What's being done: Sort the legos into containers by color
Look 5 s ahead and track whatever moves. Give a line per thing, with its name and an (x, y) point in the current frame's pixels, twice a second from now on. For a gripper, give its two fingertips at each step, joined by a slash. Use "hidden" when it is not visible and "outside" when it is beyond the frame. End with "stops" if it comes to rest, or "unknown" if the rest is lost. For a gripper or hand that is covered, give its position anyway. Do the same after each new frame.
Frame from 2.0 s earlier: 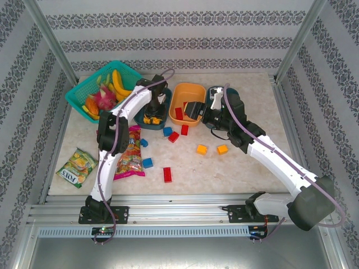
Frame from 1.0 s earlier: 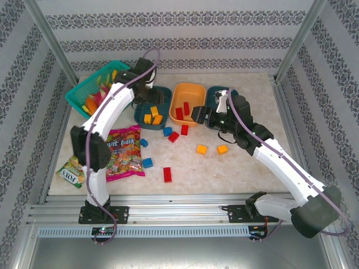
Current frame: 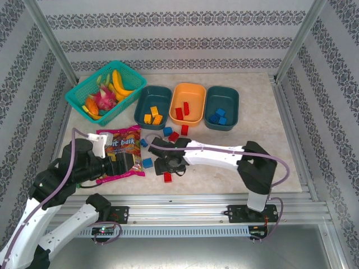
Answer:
long red lego brick: (167, 175) (167, 175) (169, 174) (181, 145) (196, 109) (195, 112) (193, 115) (192, 117) (192, 117) (192, 117) hidden
robot's left gripper: (120, 156)/(135, 158) (119, 165)/(133, 166) (121, 167)/(135, 169) (141, 147)/(155, 146) (161, 120)/(176, 117) (164, 113)/(178, 109) (162, 113)/(177, 109) (167, 120)/(181, 118) (191, 140)/(205, 142) (194, 146)/(208, 152) (198, 147)/(205, 150)
robot's right gripper: (162, 170)/(176, 168) (159, 174)/(172, 173) (165, 175)/(171, 174) (182, 126)/(188, 127) (194, 107)/(200, 108) (191, 110)/(196, 112) (185, 103)/(196, 107) (199, 97)/(211, 101) (218, 151)/(230, 155) (222, 159)/(235, 164) (224, 162)/(237, 167)

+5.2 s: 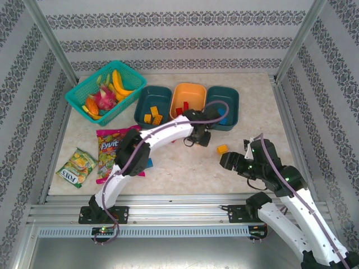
yellow lego brick: (200, 142) (160, 103) (160, 105) (162, 107) (163, 107) (163, 107) (163, 107) (163, 107) (163, 107) hidden hidden
blue lego brick: (148, 163) (148, 163) (148, 163) (148, 163) (148, 163) (148, 163) (148, 163) (153, 163) (160, 162) (174, 148) (194, 126)
robot's left gripper: (195, 139)/(203, 142) (157, 102)/(165, 101) (157, 106)/(163, 104) (156, 107)/(166, 103) (141, 104)/(153, 98) (113, 144)/(126, 137) (108, 156)/(122, 149) (109, 156)/(122, 149) (117, 156)/(130, 149) (136, 144)/(148, 138) (169, 123)/(181, 119)
robot's right gripper: (221, 160)/(234, 166) (200, 133)/(212, 138) (189, 116)/(201, 122) (189, 118)/(200, 123) (162, 138)/(175, 135) (144, 163)/(161, 158) (139, 162)/(155, 159) (146, 163)/(159, 161) (154, 162)/(164, 160) (175, 134)/(184, 134) (215, 105)/(222, 107)

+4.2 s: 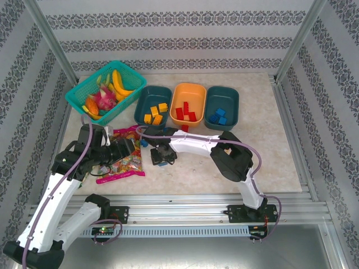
blue lego brick: (162, 161) (182, 139) (202, 117) (213, 106) (212, 108) (212, 108) (212, 108) (212, 108) hidden hidden hidden
yellow lego brick: (222, 149) (222, 149) (222, 149) (222, 149) (222, 149) (222, 149) (222, 149) hidden hidden hidden (151, 98)
robot's left gripper: (121, 154)/(134, 148) (152, 134)/(164, 129) (172, 120)/(184, 116) (170, 118)/(182, 113) (172, 119)/(185, 116) (203, 135)/(215, 138) (212, 141)/(223, 148) (217, 148)/(228, 157) (219, 147)/(224, 151) (201, 118)/(207, 120) (156, 98)/(162, 97)
robot's right gripper: (158, 161)/(166, 159) (200, 115)/(208, 117) (212, 102)/(219, 104) (210, 103)/(219, 106) (213, 93)/(224, 97) (227, 138)/(239, 142) (224, 157)/(237, 162) (223, 159)/(236, 164) (224, 158)/(237, 162) (229, 136)/(242, 141) (210, 115)/(221, 122)

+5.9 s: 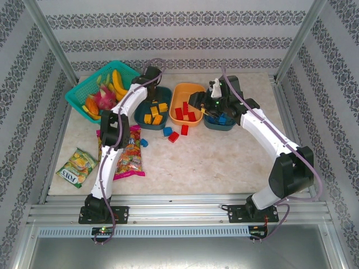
small blue lego brick: (144, 143) (144, 143) (144, 143) hidden hidden hidden hidden hidden (222, 102) hidden hidden
robot's left gripper: (150, 100)/(157, 99) (148, 95)/(160, 92) (129, 108)/(142, 103) (105, 154)/(117, 147) (104, 159)/(116, 151) (109, 156)/(121, 149) (143, 127)/(156, 123) (176, 117)/(188, 115) (174, 118)/(187, 116) (167, 132)/(180, 131) (165, 140)/(177, 143)
robot's right gripper: (189, 102)/(199, 109) (189, 113)/(201, 118) (160, 139)/(172, 137) (143, 148)/(152, 143) (142, 144)/(149, 140) (146, 142)/(149, 139) (186, 110)/(190, 109) (221, 99)/(225, 100) (218, 102)/(227, 104) (213, 94)/(225, 97) (210, 138)/(222, 141)

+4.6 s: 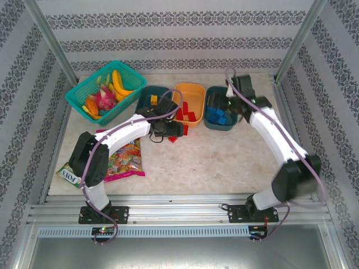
red lego brick: (173, 137) hidden hidden (176, 138) hidden hidden (197, 112) stops
robot's left gripper: (166, 133)/(180, 133) (164, 141)/(177, 144) (168, 138)/(179, 141) (173, 138)/(179, 140) (175, 129)/(181, 130) (189, 107)/(194, 107) (190, 108)/(198, 107) (183, 101)/(194, 98) (141, 132)/(154, 126) (124, 148)/(138, 141) (124, 150)/(138, 143)
robot's right gripper: (212, 102)/(225, 105) (210, 138)/(222, 141) (210, 139)/(221, 142) (208, 139)/(220, 143) (208, 129)/(219, 133) (208, 111)/(218, 116) (210, 110)/(221, 117) (202, 118)/(214, 122) (168, 137)/(182, 133) (162, 137)/(176, 132) (165, 133)/(178, 129)

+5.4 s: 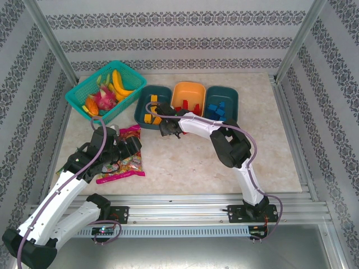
robot's left gripper: (125, 151)/(139, 144) (128, 147)/(142, 141) (155, 121)/(169, 117) (176, 108)/(190, 106) (178, 108)/(192, 106) (179, 122)/(193, 122) (174, 136)/(190, 136) (177, 137)/(192, 134) (180, 134)/(192, 130) (181, 132)/(188, 130) (171, 139)/(179, 137)
robot's right gripper: (166, 130)/(176, 128) (169, 132)/(176, 130) (199, 103)/(207, 104) (213, 95)/(220, 97) (210, 96)/(220, 100) (208, 90)/(220, 95) (209, 141)/(222, 143) (208, 148)/(219, 150) (213, 146)/(225, 148) (212, 147)/(224, 149) (211, 148)/(223, 151)

